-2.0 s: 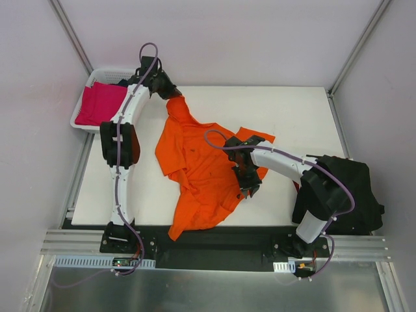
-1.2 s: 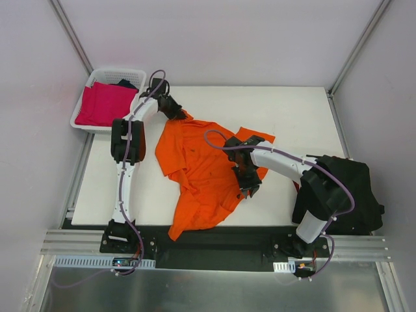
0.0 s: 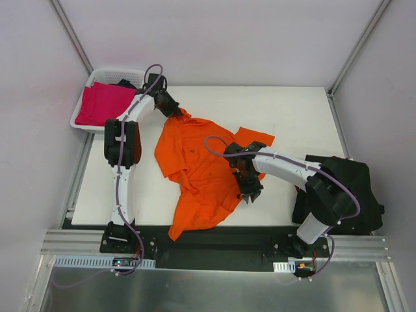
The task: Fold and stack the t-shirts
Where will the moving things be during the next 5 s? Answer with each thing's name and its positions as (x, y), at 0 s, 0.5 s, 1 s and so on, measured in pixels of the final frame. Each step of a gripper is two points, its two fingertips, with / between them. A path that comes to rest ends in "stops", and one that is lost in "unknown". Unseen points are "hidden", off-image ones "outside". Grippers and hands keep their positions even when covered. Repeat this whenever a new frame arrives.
robot's left gripper: (183, 114)/(184, 113) (184, 117)/(191, 109) (187, 114)/(188, 113) (187, 115)/(187, 115) (185, 100)/(185, 99) (181, 105)/(183, 103) (188, 127)/(189, 125) (187, 150)/(197, 143) (191, 136)/(197, 132) (208, 119)/(208, 119) (201, 125)/(201, 125)
robot's right gripper: (248, 202)/(251, 201) (248, 202)/(251, 201) (249, 202)/(252, 201) (249, 202)/(252, 201) (249, 202)/(252, 201) (251, 204)/(255, 203) (250, 203)/(253, 202) (240, 194)/(243, 194) (232, 188)/(236, 187) (241, 194)/(244, 193) (243, 196)/(246, 195)

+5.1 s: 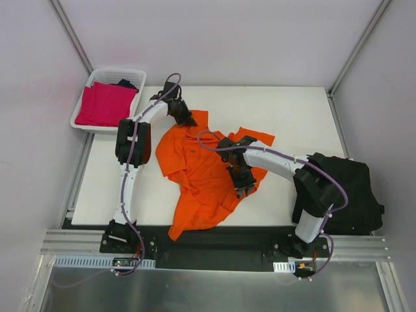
robot's left gripper: (196, 124)/(197, 124) (183, 119)/(183, 119) (168, 120)/(168, 119) (171, 117)/(172, 116) (179, 112)/(180, 110) (175, 117)/(176, 115) (172, 112)/(173, 112) (167, 121)/(167, 121) (170, 114)/(170, 114) (174, 116)/(174, 116) (176, 116)/(176, 116)
robot's right gripper: (243, 196)/(246, 195) (249, 204)/(253, 204) (248, 209)/(252, 208) (243, 208)/(247, 207) (239, 215)/(242, 214) (219, 209)/(222, 207) (219, 210)/(222, 209) (223, 213)/(226, 212) (228, 214)/(231, 213) (232, 215)/(235, 214) (237, 217)/(240, 216)

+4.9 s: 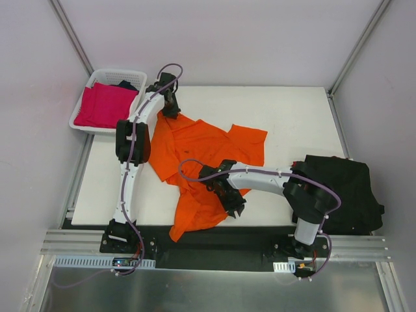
robot's left gripper: (176, 117)/(176, 117) (175, 113)/(176, 113) (174, 112)/(174, 112) (166, 106)/(167, 106) (169, 100)/(185, 91) (169, 135)/(186, 128) (169, 166)/(171, 165) (183, 162)/(186, 161) (187, 160)/(190, 160) (192, 156)/(195, 156) (188, 156)/(191, 155)
robot's right gripper: (236, 216)/(239, 215) (243, 221)/(246, 220) (242, 223)/(245, 222) (237, 226)/(241, 225) (227, 222)/(231, 221) (235, 183)/(236, 183) (232, 152)/(232, 152) (243, 142)/(243, 142) (258, 134)/(258, 134) (259, 128)/(259, 128) (246, 135)/(246, 135)

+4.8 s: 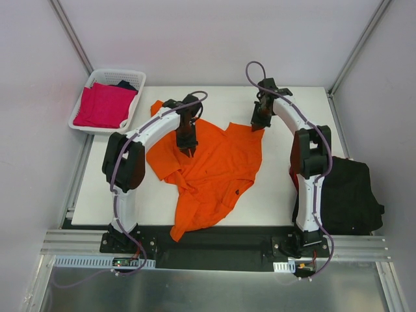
orange t-shirt: (200, 161) (200, 161) (200, 161) (206, 160) (219, 152) (221, 151) stops
robot's left gripper: (190, 156)/(193, 155) (188, 157)/(190, 157) (186, 162)/(188, 162) (184, 165)/(186, 165) (181, 170)/(183, 169) (178, 171)/(184, 171) (175, 166)/(191, 164) (180, 166)/(194, 165) (184, 168)/(188, 168) (180, 168)/(185, 167) (178, 171)/(184, 170)
robot's right gripper: (253, 131)/(253, 131) (245, 147)/(245, 147) (244, 148)/(244, 148) (252, 143)/(252, 143) (256, 129)/(256, 129) (258, 123)/(259, 124) (250, 121)/(251, 122) (236, 141)/(237, 141) (235, 143)/(236, 144) (229, 147)/(230, 148) (228, 146)/(229, 147)

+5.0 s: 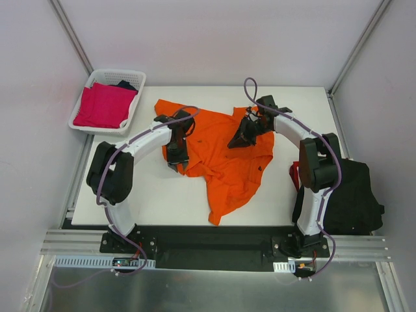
orange t-shirt: (222, 150) (222, 150) (222, 150) (222, 150) (222, 150) (220, 153) (215, 158) (211, 162) stops
robot's left gripper: (178, 170)/(184, 170) (184, 174)/(189, 174) (180, 170)/(185, 170) (182, 169)/(183, 169) (182, 168)/(182, 168) (174, 168)/(175, 168) (163, 185)/(164, 185) (147, 199)/(168, 196) (164, 190)/(177, 189) (177, 193)/(189, 194) (175, 200)/(186, 201)
robot's right gripper: (228, 146)/(229, 147) (228, 147)/(229, 147) (229, 149)/(229, 150) (229, 150)/(230, 151) (228, 150)/(229, 151) (226, 154)/(227, 154) (225, 154)/(226, 154) (224, 156)/(225, 157) stops

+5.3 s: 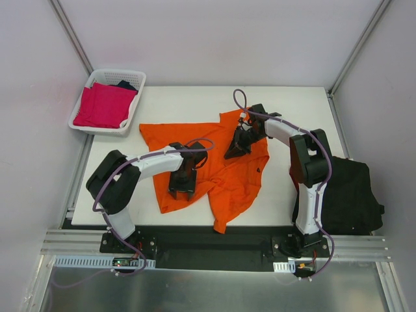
robot's left gripper: (177, 198)/(187, 199) (175, 198)/(186, 199) (176, 199)/(181, 200) (177, 198)/(181, 198) (179, 195)/(181, 195) (179, 191)/(180, 192) (172, 186)/(172, 186) (159, 196)/(159, 196) (153, 204)/(153, 204) (129, 205)/(129, 205) (117, 209)/(137, 201)

